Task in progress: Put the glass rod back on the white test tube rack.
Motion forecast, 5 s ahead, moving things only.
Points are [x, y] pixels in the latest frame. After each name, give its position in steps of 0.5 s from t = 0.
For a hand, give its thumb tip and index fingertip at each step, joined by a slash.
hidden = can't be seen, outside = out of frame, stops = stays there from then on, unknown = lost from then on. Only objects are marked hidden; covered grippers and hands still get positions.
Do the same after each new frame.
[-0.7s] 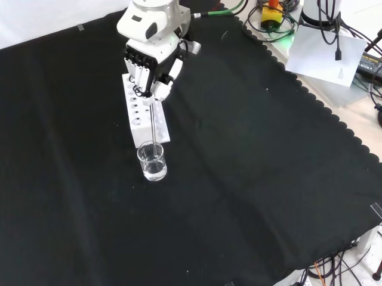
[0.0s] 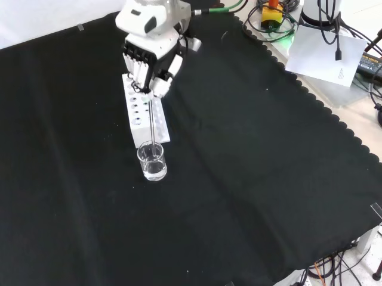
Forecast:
glass rod: [152, 123] [141, 99] [131, 76] [125, 55] [127, 43] [132, 42] [135, 46] [137, 51] [140, 58] [141, 67] [141, 72]
white robot hand: [154, 95]/[146, 98] [143, 69]/[135, 71] [133, 43]/[124, 45] [126, 22]/[118, 24] [129, 11]/[120, 11] [135, 10]/[126, 10] [137, 16]/[128, 16] [139, 21]/[130, 21] [141, 30]/[133, 30] [143, 40]/[134, 41] [144, 46]/[135, 47]

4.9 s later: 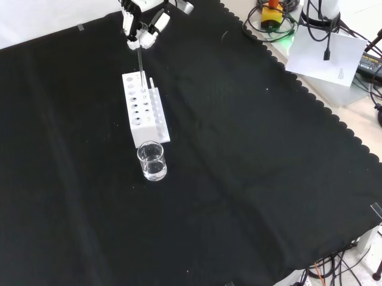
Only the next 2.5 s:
glass rod: [141, 71] [141, 73] [141, 75] [141, 77] stops
white robot hand: [144, 45]/[135, 46] [143, 47]/[134, 49] [142, 49]/[134, 51] [142, 51]/[132, 52] [142, 51]/[124, 52] [142, 48]/[115, 49]

